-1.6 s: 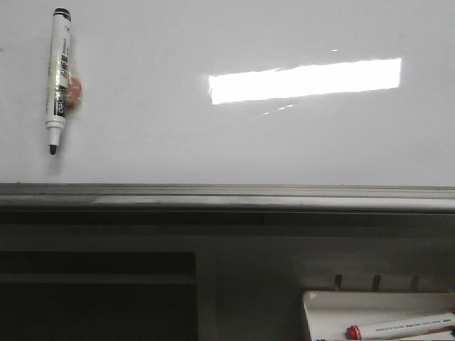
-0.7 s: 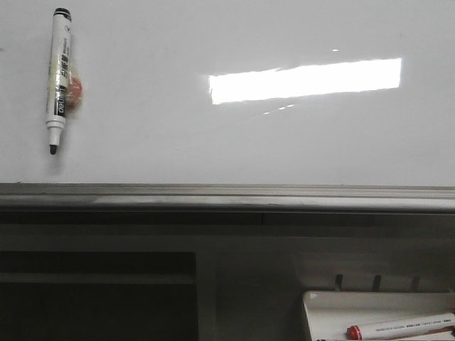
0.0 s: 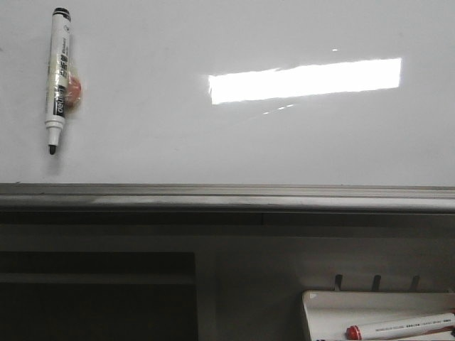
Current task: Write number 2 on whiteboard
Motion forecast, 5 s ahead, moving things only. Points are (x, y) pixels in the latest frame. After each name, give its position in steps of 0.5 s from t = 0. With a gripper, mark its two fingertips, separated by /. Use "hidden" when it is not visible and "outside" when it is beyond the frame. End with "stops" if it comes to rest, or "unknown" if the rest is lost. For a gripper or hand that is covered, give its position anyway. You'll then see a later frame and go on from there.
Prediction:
black whiteboard marker with taped red magnet: (58, 80) (58, 80) (58, 80) (58, 80) (58, 80) (58, 80) (60, 80) (74, 69) (105, 38) (132, 59) (159, 80)
left gripper: outside outside outside outside outside (47, 50)/(18, 42) (93, 100)/(59, 67) (86, 113)/(74, 83) (105, 96)/(82, 82) (118, 119)/(97, 98) (131, 142)/(112, 113)

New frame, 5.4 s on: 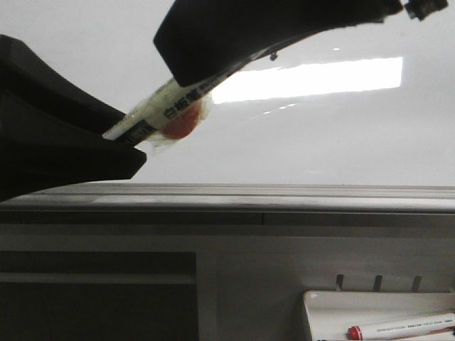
black whiteboard marker with taped red magnet: (181, 97) (175, 94) (168, 78) (171, 46) (189, 7) (195, 4) (200, 26) (204, 64) (225, 90) (271, 98) (269, 89)
left gripper: (141, 161)/(124, 125) (139, 162)/(120, 126) (92, 89)/(66, 10) outside outside outside outside outside outside outside outside
right gripper: (169, 65)/(191, 74) (180, 55)/(199, 64) (181, 37)/(200, 47) (179, 20)/(197, 28) outside outside outside outside (238, 64)/(253, 70) (288, 72)/(302, 78) (287, 58)/(302, 64)

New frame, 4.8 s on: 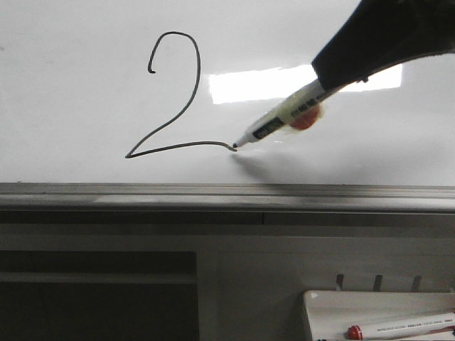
black whiteboard marker with taped red magnet: (299, 103) (221, 66) (185, 36) (147, 7) (146, 6) (139, 0) (60, 56) (58, 76) (58, 88) stops
left gripper: outside outside outside (142, 78)/(114, 28) (137, 73)/(110, 39) (137, 63)/(108, 31) (72, 106)/(39, 64) (73, 116)/(53, 73) (78, 115)/(62, 71) (81, 87)/(54, 55) (58, 36)/(21, 55)
right gripper: (318, 77)/(333, 82) (237, 27)/(253, 34) outside outside outside outside outside outside outside outside outside

